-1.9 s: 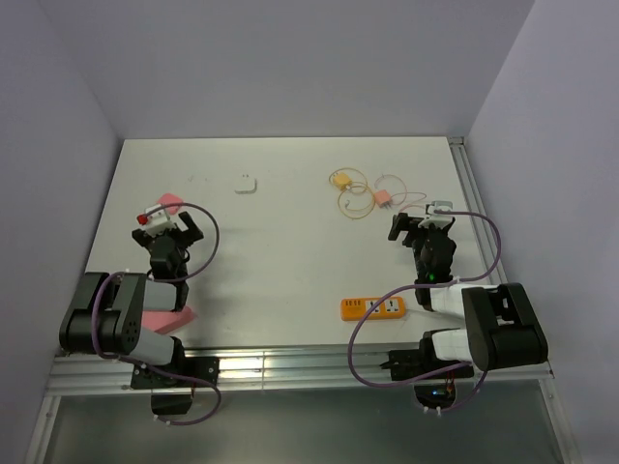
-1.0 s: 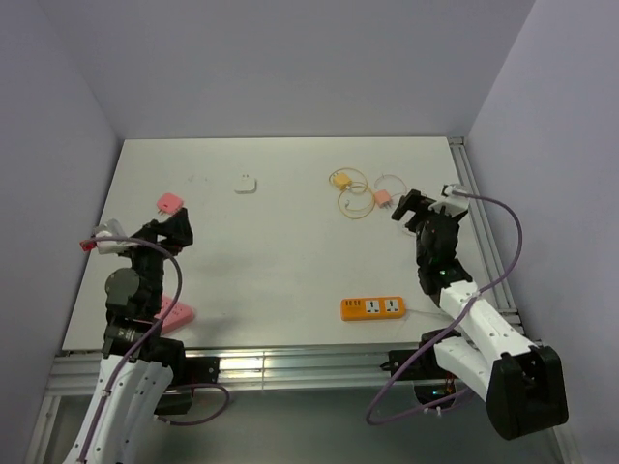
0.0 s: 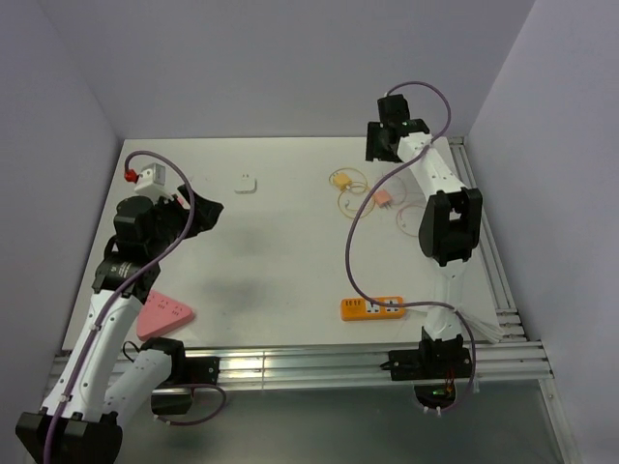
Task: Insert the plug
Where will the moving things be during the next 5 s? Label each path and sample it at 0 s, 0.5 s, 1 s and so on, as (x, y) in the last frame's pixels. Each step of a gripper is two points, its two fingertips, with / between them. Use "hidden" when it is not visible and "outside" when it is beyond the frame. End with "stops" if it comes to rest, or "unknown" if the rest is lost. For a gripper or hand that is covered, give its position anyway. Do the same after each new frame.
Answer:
pink charger plug with cable: (383, 198) (383, 198) (383, 198) (382, 189) (380, 179) (362, 211) (350, 219) (342, 216) (338, 213) stops
robot's left gripper: (199, 212)/(220, 205) (214, 216)/(232, 211) (218, 217)/(235, 212) (225, 217)/(238, 214) (250, 218)/(259, 216) (294, 211)/(300, 208) (309, 220)/(317, 217) (318, 222)/(331, 229) (323, 217)/(337, 225) (333, 216)/(343, 221) (336, 219)/(343, 222)
robot's right gripper: (373, 159)/(395, 160) (377, 185)/(396, 184) (377, 201)/(392, 199) (377, 198)/(390, 197) (376, 185)/(390, 185) (357, 216)/(372, 215) (350, 230)/(364, 230) (338, 215)/(349, 223) (334, 213)/(343, 222) stops

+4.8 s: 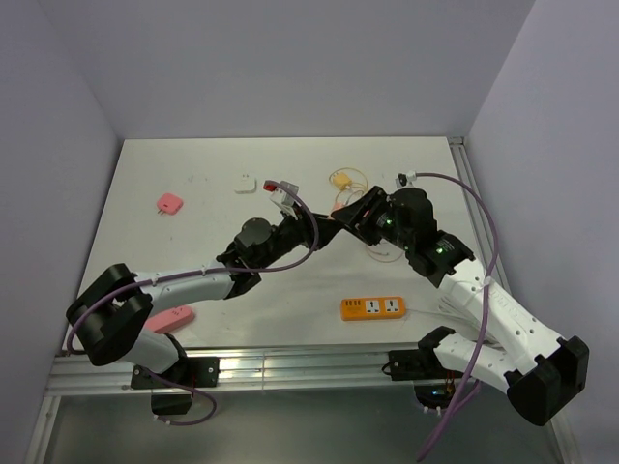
pink charger plug with cable: (338, 213) (331, 217) (327, 231) (330, 238) (332, 240) (360, 239) (384, 257) (383, 278) hidden hidden hidden
robot's left gripper: (336, 218)/(342, 221) (328, 222)/(335, 226) (325, 234)/(330, 241) (329, 239)/(334, 246) (329, 241)/(334, 249) (307, 226)/(323, 242) (330, 258)/(335, 262) (337, 278)/(343, 282) (337, 282)/(343, 285) stops
robot's right gripper: (333, 214)/(342, 223) (332, 213)/(350, 222) (331, 231)/(348, 237) (329, 234)/(345, 239) (330, 236)/(342, 239) (360, 229)/(374, 233) (388, 251)/(403, 259) (382, 276)/(397, 283) (372, 290)/(389, 295) (370, 300)/(387, 303) (367, 299)/(384, 301)

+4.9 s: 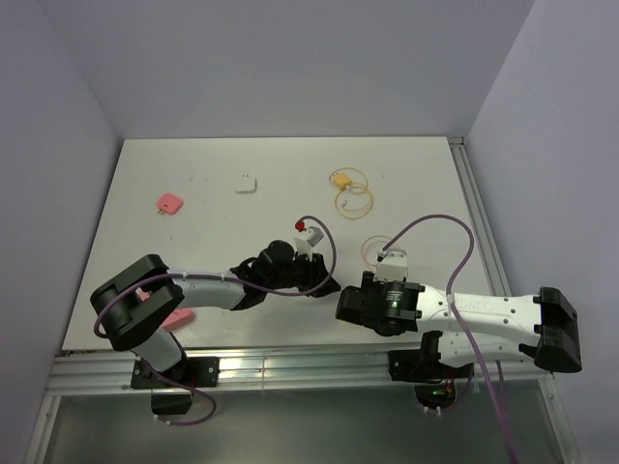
orange power strip: hidden (372, 308) (372, 308) (372, 308) (371, 304) (359, 301) (340, 302) (334, 300) (329, 298) (327, 297) (325, 296)
robot's left gripper: (334, 284)/(340, 287) (333, 283)/(342, 288) (336, 283)/(350, 307) (347, 288)/(357, 314) (350, 294)/(357, 310) (336, 293)/(345, 308) (313, 302)/(323, 315) (307, 300)/(318, 313) (303, 298)/(317, 312) (296, 299)/(312, 313) (291, 297)/(309, 310)
robot's right gripper: (368, 298)/(385, 301) (375, 302)/(392, 304) (387, 291)/(402, 297) (389, 289)/(405, 295) (385, 289)/(402, 294) (375, 291)/(392, 295) (359, 285)/(376, 287) (349, 287)/(366, 286) (350, 285)/(367, 284) (347, 278)/(363, 277) (343, 282)/(359, 280)

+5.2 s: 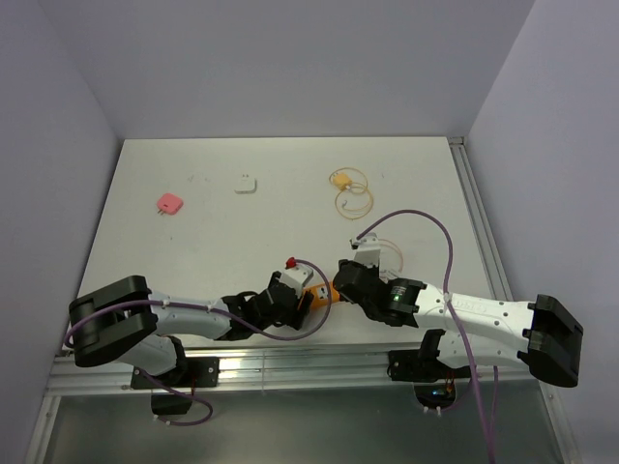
robot's left gripper: (290, 296)/(308, 309) (287, 294)/(307, 307) (284, 292)/(305, 304) (285, 292)/(305, 303) (285, 292)/(305, 303) (285, 291)/(308, 303) (282, 285)/(309, 300) (272, 280)/(298, 294) stops
robot's right gripper: (343, 282)/(359, 280) (343, 283)/(359, 281) (338, 285)/(354, 282) (335, 290)/(351, 288) (333, 289)/(350, 286) (315, 276)/(350, 273) (340, 211)/(372, 216) (337, 162)/(346, 162) (339, 169)/(358, 166) (334, 185)/(350, 182) (341, 173)/(345, 173)

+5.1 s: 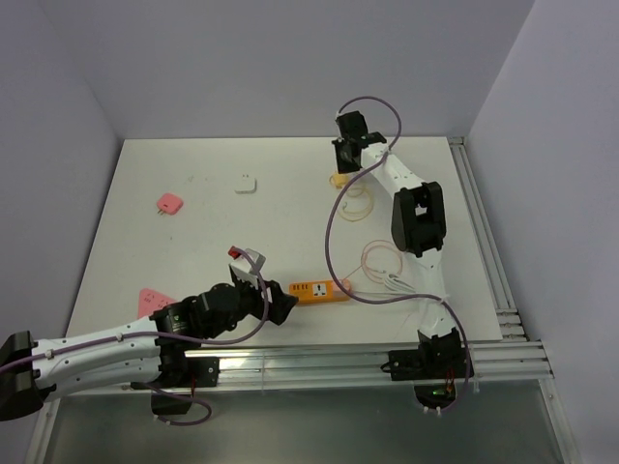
yellow charger plug with cable: (339, 180) (339, 180) hidden hidden (342, 141) (322, 205) (305, 241) (301, 241) (298, 240) (292, 231) (277, 202)
robot's left gripper: (270, 283)/(297, 296) (270, 283)/(297, 296) (271, 283)/(298, 296) (267, 280)/(296, 289) (260, 246)/(283, 245) (266, 210)/(280, 213) (285, 219)/(291, 224) (295, 236)/(303, 239) (301, 244)/(304, 245) (289, 228)/(292, 230) (267, 192)/(273, 197)
robot's right gripper: (344, 171)/(344, 171) (336, 172)/(352, 170) (333, 184)/(346, 183) (344, 151)/(358, 150) (341, 140)/(359, 136) (321, 214)/(334, 202) (301, 254)/(310, 239) (296, 261)/(304, 245) (296, 258)/(305, 243) (298, 248)/(322, 227) (314, 209)/(339, 209)

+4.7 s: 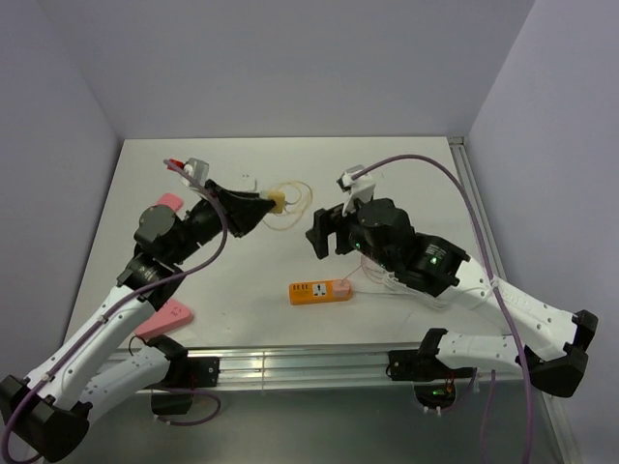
yellow charger plug with cable: (276, 202) (278, 201) (277, 214) (276, 217) (276, 218) (277, 218) (277, 218) (273, 218) (273, 223) (301, 231) (305, 245)
robot's left gripper: (269, 197)/(273, 200) (273, 198)/(278, 204) (274, 209)/(278, 217) (270, 214)/(275, 224) (271, 214)/(275, 224) (273, 214)/(277, 224) (272, 214)/(276, 223) (270, 213)/(275, 222) (265, 201)/(283, 236) (236, 209)/(261, 217) (237, 236)/(259, 239)
robot's right gripper: (308, 231)/(338, 217) (296, 214)/(314, 220) (281, 210)/(288, 228) (281, 201)/(283, 220) (275, 202)/(277, 221) (275, 202)/(276, 221) (273, 203)/(274, 221) (272, 207)/(272, 221) (271, 209)/(272, 221) (297, 221)/(308, 227) (303, 239)/(319, 241)

